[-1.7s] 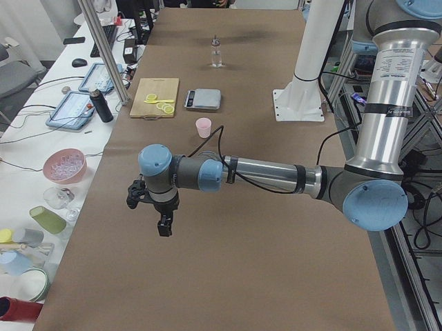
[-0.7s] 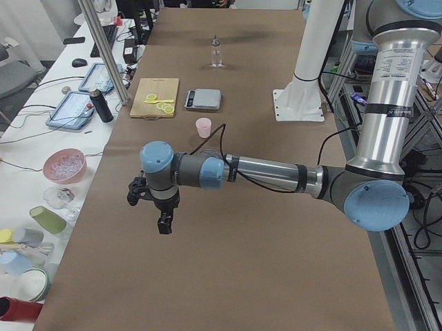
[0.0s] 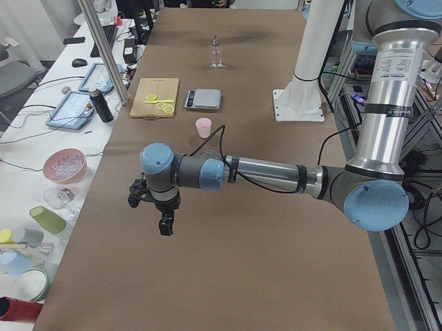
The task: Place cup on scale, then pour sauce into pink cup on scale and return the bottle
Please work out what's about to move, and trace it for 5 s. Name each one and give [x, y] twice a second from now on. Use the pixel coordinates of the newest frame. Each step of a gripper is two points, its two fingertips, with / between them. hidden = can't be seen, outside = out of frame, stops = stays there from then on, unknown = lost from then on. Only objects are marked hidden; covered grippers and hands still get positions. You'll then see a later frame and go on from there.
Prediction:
pink plastic cup: [204, 128] [204, 128] [204, 128] [204, 128] [204, 128] [204, 128] [204, 127] [203, 125] [203, 124] [201, 115] [198, 99]
robot's left gripper: [170, 233]/[176, 210] [168, 230]/[175, 207] [163, 198]/[170, 178] [183, 144]/[184, 128] [203, 131]/[202, 118] [207, 130]/[206, 117] [205, 133]/[204, 120] [202, 137]/[202, 125] [203, 131]/[203, 129] [201, 120]/[201, 119] [198, 100]/[198, 99]
robot's right gripper: [215, 6]/[217, 2] [214, 6]/[216, 1] [212, 4]/outside [205, 0]/outside [204, 0]/outside [204, 0]/outside [204, 1]/outside [205, 4]/[204, 0] [206, 5]/[204, 1] [208, 7]/[205, 2] [212, 19]/[208, 13]

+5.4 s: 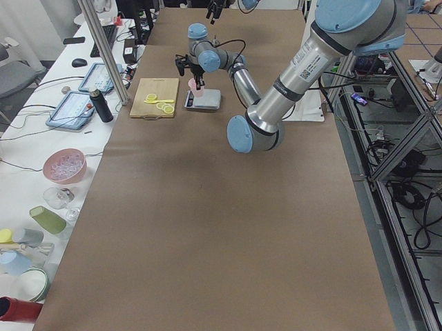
robot's left gripper: [199, 90]/[199, 89] [205, 89]/[205, 88] [205, 88]/[205, 87] [204, 91]/[204, 91] [206, 93]/[204, 86] [207, 93]/[204, 81] [206, 95]/[202, 83] [206, 99]/[203, 87] [206, 102]/[203, 90] stops
robot's right gripper: [212, 23]/[208, 18] [217, 21]/[213, 17] [219, 21]/[214, 16] [220, 20]/[215, 16] [221, 21]/[215, 16] [225, 24]/[220, 20] [228, 34]/[223, 29] [229, 43]/[223, 37] [227, 49]/[222, 43] [223, 52]/[218, 45] [221, 55]/[216, 48]

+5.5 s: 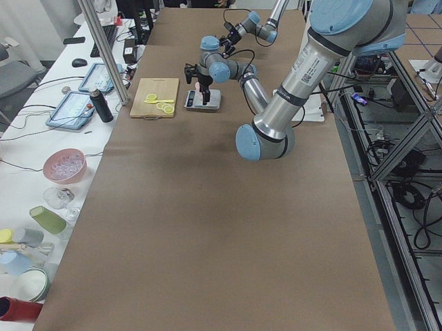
clear glass sauce bottle: hidden hidden hidden hidden hidden hidden hidden [196, 42] [196, 49] [197, 53] [198, 56]
robot's left gripper: [204, 105]/[202, 93] [204, 105]/[202, 93] [204, 105]/[202, 93] [204, 105]/[202, 93] [204, 105]/[202, 93] [199, 106]/[197, 94] [186, 118]/[187, 105] [174, 136]/[177, 123] [165, 150]/[170, 136] [164, 154]/[170, 140] [164, 156]/[169, 142]
robot's right gripper: [220, 56]/[215, 50] [220, 56]/[215, 50] [219, 56]/[213, 50] [218, 56]/[213, 50] [215, 54]/[211, 49] [210, 49]/[206, 43] [200, 45]/[196, 36] [196, 47]/[192, 37] [195, 55]/[190, 45] [195, 60]/[191, 50] [197, 59]/[194, 48]

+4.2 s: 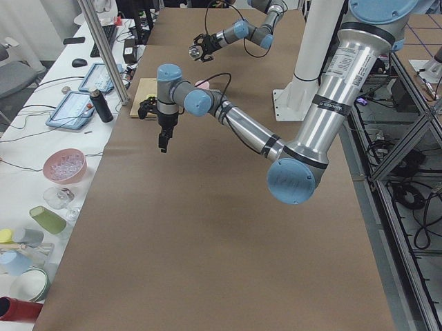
clear glass sauce bottle: [195, 52] [198, 55] [199, 56] [199, 58] [200, 59] [200, 59] [200, 59] [199, 55] [198, 49] [198, 38] [198, 41]
robot's left gripper: [164, 152]/[170, 138] [164, 155]/[170, 141] [164, 157]/[169, 143] [162, 161]/[168, 147] [162, 162]/[167, 148] [162, 162]/[167, 148] [162, 162]/[167, 148] [162, 162]/[167, 148] [161, 160]/[167, 146] [160, 157]/[166, 144] [160, 156]/[165, 142]
robot's right gripper: [195, 59]/[190, 49] [196, 60]/[192, 49] [198, 59]/[195, 49] [198, 61]/[195, 51] [197, 59]/[194, 51] [198, 59]/[195, 51] [198, 60]/[195, 51] [196, 62]/[193, 52] [195, 53]/[192, 41] [197, 43]/[195, 33] [197, 42]/[196, 36]

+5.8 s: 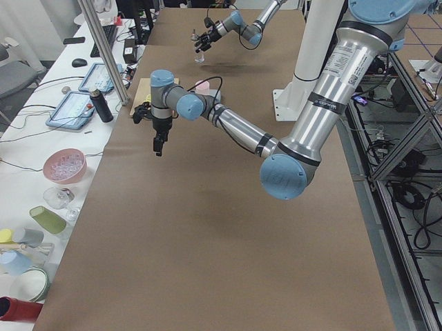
robot's right gripper: [196, 51]/[195, 46] [196, 52]/[195, 46] [197, 53]/[196, 48] [198, 55]/[197, 49] [198, 55]/[197, 50] [199, 56]/[198, 51] [199, 56]/[198, 50] [201, 56]/[199, 48] [207, 53]/[204, 45] [212, 51]/[209, 45] [220, 40]/[216, 35]

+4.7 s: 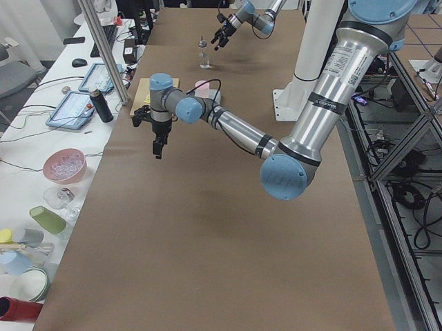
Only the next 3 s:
robot's left gripper: [159, 159]/[165, 145] [159, 159]/[165, 146] [159, 159]/[165, 145] [154, 160]/[160, 145] [151, 189]/[160, 170] [162, 223]/[170, 201] [165, 239]/[171, 216]
robot's right gripper: [215, 49]/[212, 43] [219, 33]/[216, 28] [209, 12]/[208, 8] [211, 3]/outside [225, 7]/[224, 1] [228, 7]/[228, 1] [228, 6]/[228, 0]

